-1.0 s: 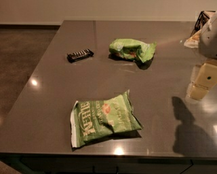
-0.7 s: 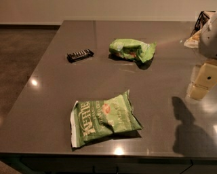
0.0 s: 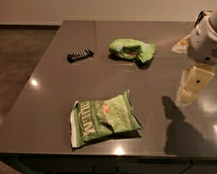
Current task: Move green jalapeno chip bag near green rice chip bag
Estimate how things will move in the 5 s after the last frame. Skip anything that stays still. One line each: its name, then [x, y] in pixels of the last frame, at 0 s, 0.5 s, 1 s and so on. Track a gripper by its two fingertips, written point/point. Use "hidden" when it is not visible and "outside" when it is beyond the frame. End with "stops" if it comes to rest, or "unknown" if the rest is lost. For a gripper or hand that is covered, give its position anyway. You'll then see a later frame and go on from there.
green Kettle jalapeno chip bag: [104, 119] [104, 119] [104, 119] [104, 119] [104, 119] [104, 119] [105, 112] [106, 102] [115, 86] [127, 74] [135, 69]
robot gripper: [181, 105]/[173, 49] [168, 120]/[156, 61] [152, 136]/[138, 73] [138, 142]/[125, 81] [126, 142]/[117, 84] [121, 136]/[114, 85] [120, 122]/[115, 86] [121, 105]/[119, 87] [128, 87]/[127, 77] [140, 76]/[139, 68] [146, 72]/[146, 64]

